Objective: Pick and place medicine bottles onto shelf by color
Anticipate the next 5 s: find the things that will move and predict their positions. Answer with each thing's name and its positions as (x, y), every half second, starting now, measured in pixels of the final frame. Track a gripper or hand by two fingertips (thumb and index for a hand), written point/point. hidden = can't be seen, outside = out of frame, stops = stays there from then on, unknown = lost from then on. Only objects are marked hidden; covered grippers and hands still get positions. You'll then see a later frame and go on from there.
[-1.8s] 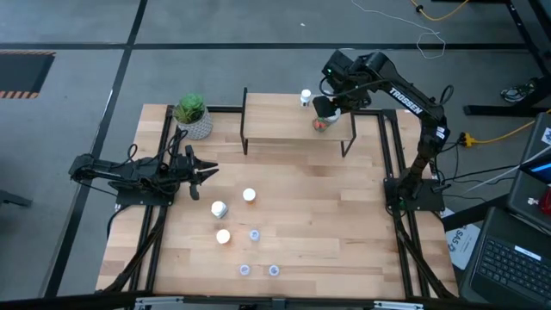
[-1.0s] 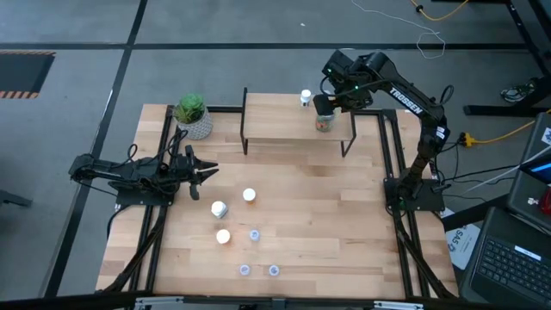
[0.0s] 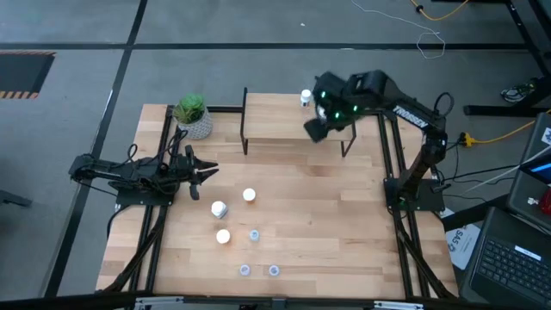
robot's right gripper: (311, 139)/(327, 131) (287, 165)/(299, 150) (250, 197)/(256, 178) (245, 203)/(250, 185) (245, 199)/(251, 181) (245, 200)/(251, 182) (245, 202)/(251, 184) (247, 203)/(251, 185) (246, 204)/(250, 186) (248, 201)/(251, 191) (258, 169)/(263, 158)

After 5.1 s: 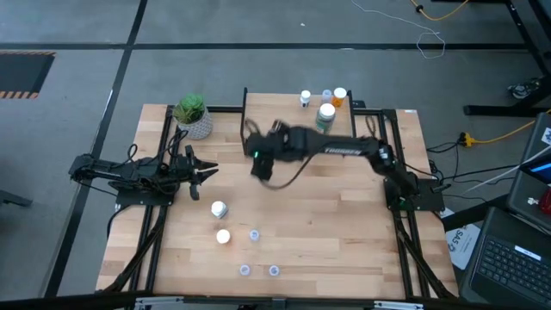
robot's left gripper: (218, 165)/(219, 169) (218, 165)/(219, 169) (218, 165)/(219, 169) (218, 165)/(219, 169) (218, 165)/(219, 169) (213, 173)/(214, 178) (218, 188)/(217, 198) (219, 196)/(217, 208) (220, 201)/(218, 212) stops
robot's right gripper: (260, 155)/(265, 144) (273, 102)/(281, 94) (282, 98)/(290, 90) (279, 96)/(289, 87) (272, 129)/(278, 116) (298, 164)/(302, 148) (323, 140)/(328, 122) (332, 135)/(336, 116) stops

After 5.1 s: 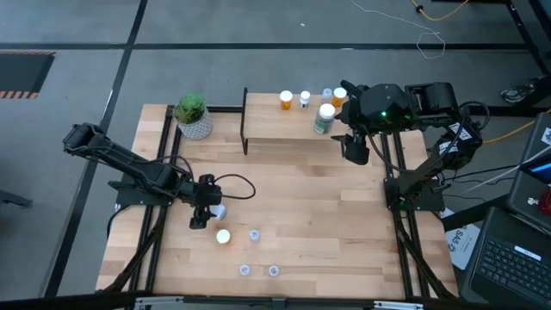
white bottle with blue label: (218, 210) (220, 208) (249, 190) (273, 175) (280, 171) (281, 171) hidden hidden hidden hidden (301, 208)
robot's left gripper: (220, 202)/(218, 216) (221, 201)/(220, 212) (229, 193)/(229, 202) (229, 186)/(229, 195) (228, 181)/(229, 189) (221, 175)/(223, 183) (220, 170)/(223, 178) stops
robot's right gripper: (332, 138)/(335, 120) (332, 138)/(335, 120) (332, 138)/(335, 120) (332, 138)/(335, 120) (323, 158)/(327, 141) (277, 192)/(278, 176) (271, 178)/(276, 165) (286, 193)/(287, 180) (304, 222)/(300, 208) (307, 220)/(295, 211) (306, 218)/(293, 213)

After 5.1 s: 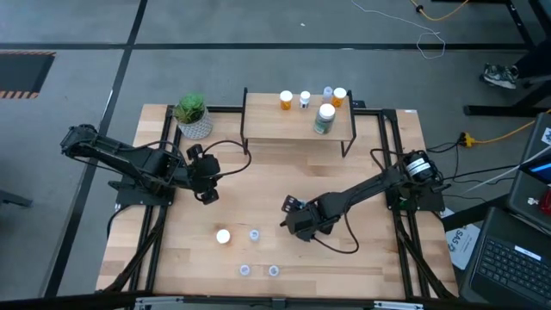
white bottle with blue label: (301, 208) hidden hidden hidden (294, 158) (298, 143) (291, 125) (282, 120) (278, 119) (273, 118) (271, 119)
robot's right gripper: (306, 220)/(294, 213) (299, 223)/(301, 209) (297, 221)/(300, 207) (296, 218)/(299, 207) (281, 183)/(288, 172) (290, 136)/(304, 133) (289, 117)/(302, 116) (266, 117)/(278, 113) (264, 114)/(276, 109) stops

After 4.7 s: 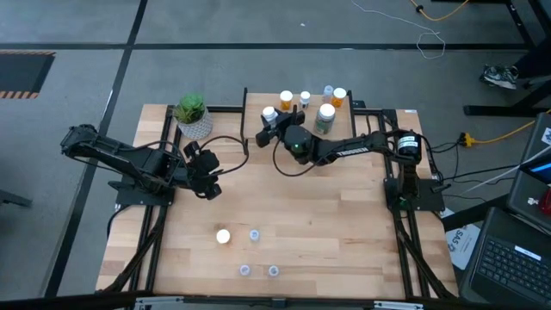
white bottle with blue label: (271, 118) (270, 119) (271, 121) (271, 121) (270, 121) (271, 121) (272, 116) (273, 112) (272, 103) (268, 99) (266, 98)
robot's right gripper: (262, 115)/(274, 109) (260, 115)/(272, 108) (258, 112)/(273, 103) (257, 113)/(273, 101) (259, 139)/(267, 123) (269, 143)/(275, 128) (267, 143)/(270, 133) (270, 129)/(274, 120) (269, 115)/(274, 106) (268, 123)/(272, 114) (267, 113)/(272, 104)

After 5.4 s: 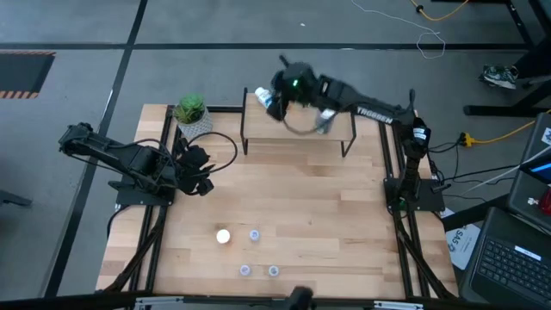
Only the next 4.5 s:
white bottle with blue label: (266, 98) (266, 98) (266, 98) (266, 98) (265, 98) (268, 107) stops
hand on the left: outside outside (198, 307)/(190, 299) (214, 267)/(206, 251) (228, 258)/(219, 240) (235, 270)/(227, 257) (231, 283)/(223, 269) (224, 294)/(216, 279) (223, 295)/(215, 282) (230, 290)/(222, 277)
robot's left gripper: (212, 156)/(217, 164) (229, 140)/(233, 148) (251, 97)/(253, 105) (257, 80)/(258, 88) (263, 75)/(264, 82) (264, 92)/(264, 99) (258, 94)/(258, 101) (253, 86)/(255, 98) (256, 96)/(259, 112) (260, 101)/(262, 116)
robot's right gripper: (269, 93)/(275, 83) (289, 93)/(295, 85) (306, 95)/(314, 87) (317, 94)/(324, 84) (325, 89)/(332, 80) (325, 90)/(332, 80) (325, 90)/(332, 80) (324, 92)/(330, 83) (322, 95)/(328, 85) (324, 97)/(330, 87)

